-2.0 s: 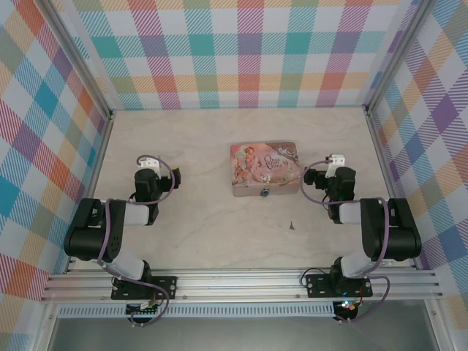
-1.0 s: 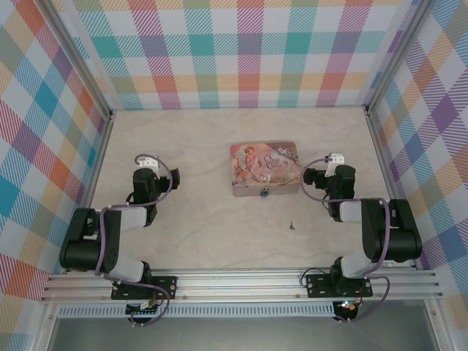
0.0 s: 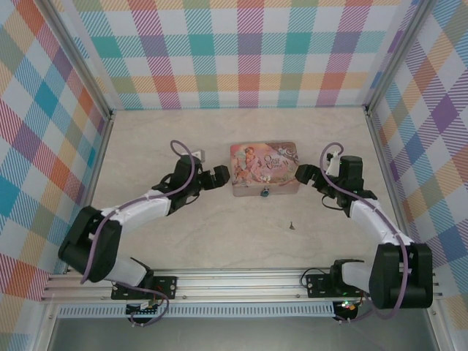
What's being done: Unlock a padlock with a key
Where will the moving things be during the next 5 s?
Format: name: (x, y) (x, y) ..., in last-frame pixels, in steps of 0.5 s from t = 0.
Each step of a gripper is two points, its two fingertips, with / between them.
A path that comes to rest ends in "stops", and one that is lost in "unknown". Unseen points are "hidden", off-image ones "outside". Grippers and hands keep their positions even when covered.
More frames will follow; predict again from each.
pink illustrated tin box: (265, 168) (265, 168) (256, 168) (244, 172) stops
small blue padlock: (265, 192) (268, 192) (254, 192) (238, 196) stops
robot's left gripper: (204, 174)/(226, 170) (215, 172)/(236, 168) (222, 173)/(242, 168) (209, 175)/(231, 171) (195, 165)/(220, 162) (190, 158)/(216, 155) (188, 157)/(213, 153) (185, 157)/(211, 154) stops
robot's right gripper: (298, 170)/(317, 178) (285, 167)/(302, 174) (271, 174)/(289, 179) (257, 182)/(275, 184) (274, 188)/(296, 190) (286, 221)/(301, 222) (286, 229)/(297, 229) (289, 229)/(296, 229) (286, 224)/(293, 223) (287, 223)/(294, 223) (290, 225)/(293, 225)

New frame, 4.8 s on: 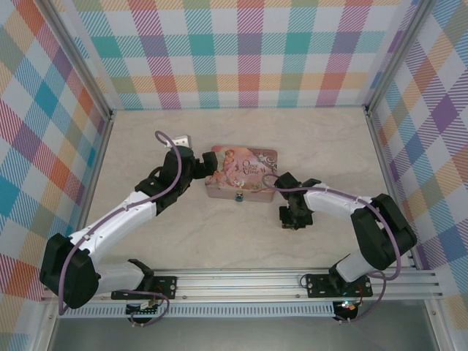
small metal key: (292, 226) (290, 227) hidden hidden hidden (244, 165) (244, 167) (244, 168) hidden hidden hidden
robot's left gripper: (183, 158)/(209, 154) (183, 157)/(209, 154) (185, 156)/(212, 153) (206, 159)/(225, 145) (235, 168)/(238, 149) (245, 172)/(244, 154) (246, 167)/(246, 160) (246, 165)/(246, 164) (222, 166)/(223, 163) (172, 165)/(184, 152) (169, 165)/(181, 152)
robot's right gripper: (288, 225)/(294, 224) (291, 225)/(291, 225) (285, 216)/(285, 216) (273, 185)/(273, 185) (255, 156)/(255, 156) (244, 156)/(244, 156) (243, 157)/(244, 157) (245, 159)/(246, 159) (246, 164)/(252, 162) (236, 163)/(246, 160) (233, 166)/(242, 162)

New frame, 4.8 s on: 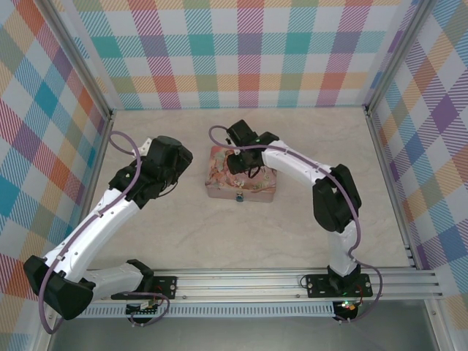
small metal key: hidden hidden hidden hidden (242, 151) (243, 150) (243, 150) (242, 149) (246, 151) (254, 157) (261, 160)
robot's left gripper: (170, 165)/(182, 152) (169, 166)/(181, 153) (169, 166)/(181, 153) (190, 153)/(203, 145) (224, 144)/(233, 140) (238, 149)/(244, 147) (241, 148)/(244, 147) (243, 148)/(243, 148) (243, 151)/(243, 151) (253, 162)/(253, 162) (256, 162)/(257, 162)
robot's right gripper: (234, 165)/(244, 161) (234, 167)/(241, 164) (239, 166)/(239, 166) (241, 153)/(242, 153) (246, 145)/(246, 145) (246, 146)/(247, 146) (247, 145)/(248, 145) (248, 146)/(249, 146) (266, 144)/(272, 148) (262, 156)/(265, 162) (261, 157)/(263, 163)

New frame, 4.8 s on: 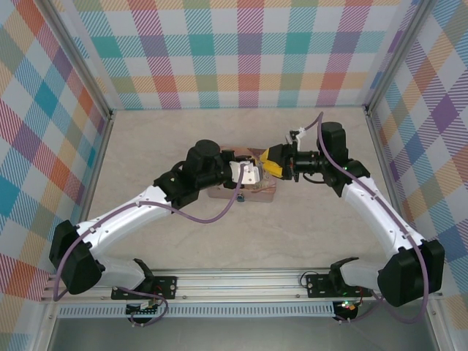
small metal key: (260, 160) (262, 160) (264, 160) (266, 158) (265, 145) (260, 146) (257, 146) (256, 145) (255, 145) (257, 150) (258, 154)
robot's left gripper: (255, 160)/(255, 161) (257, 161)/(257, 161) (256, 156)/(257, 166) (224, 138)/(238, 146) (241, 138)/(248, 133) (249, 138)/(253, 133) (252, 140)/(255, 137) (253, 138)/(253, 137) (252, 137)/(252, 137) (246, 140)/(246, 140) (254, 151)/(254, 151)
robot's right gripper: (261, 157)/(263, 164) (261, 159)/(262, 161) (263, 161)/(264, 161) (273, 153)/(273, 153) (269, 144)/(269, 144) (264, 145)/(264, 145) (260, 145)/(260, 145) (260, 144)/(260, 145) (260, 144)/(260, 144) (265, 153)/(270, 154) (261, 160)/(265, 155)

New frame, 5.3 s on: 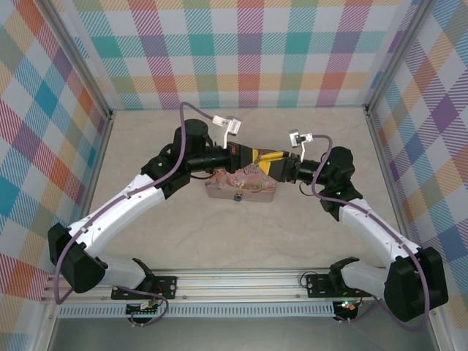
small metal key: (259, 157) (259, 158) (259, 159) (258, 166) stops
robot's left gripper: (256, 151)/(256, 151) (257, 150)/(257, 150) (257, 149)/(258, 150) (218, 149)/(235, 154) (218, 194)/(236, 203) (222, 191)/(241, 198) (214, 183)/(232, 188) (219, 193)/(236, 199) (226, 191)/(245, 198) (231, 187)/(245, 193) (235, 187)/(243, 190)
robot's right gripper: (260, 161)/(262, 155) (257, 162)/(257, 160) (258, 160)/(258, 160) (263, 166)/(264, 166) (262, 168)/(262, 168) (260, 168)/(260, 168) stops

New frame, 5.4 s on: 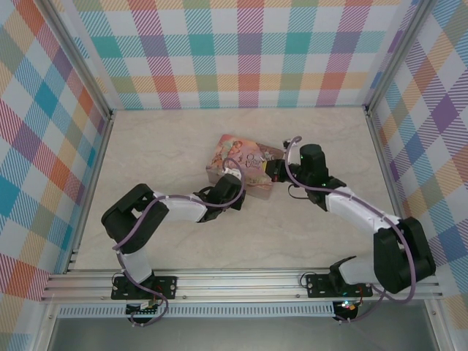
small blue padlock: (238, 189) (240, 185) (242, 180) (243, 177) (241, 173) stops
small metal key: (262, 164) (267, 186) (264, 197) (260, 198) (257, 197) (253, 193) (251, 191) (250, 190) (250, 189) stops
robot's left gripper: (236, 188)/(242, 190) (238, 187)/(245, 188) (242, 185)/(249, 186) (244, 184)/(250, 184) (243, 180)/(248, 179) (242, 181)/(248, 180) (241, 182)/(247, 181) (243, 182)/(248, 180) (243, 182)/(248, 180) stops
robot's right gripper: (264, 163)/(265, 163) (271, 190)/(271, 190) (268, 198)/(268, 198) (263, 199)/(263, 199) (258, 197)/(258, 197) (255, 192)/(255, 192) (252, 191)/(252, 191) (252, 191)/(253, 191) (252, 190)/(253, 190) (251, 187)/(251, 187) (252, 183)/(253, 183)

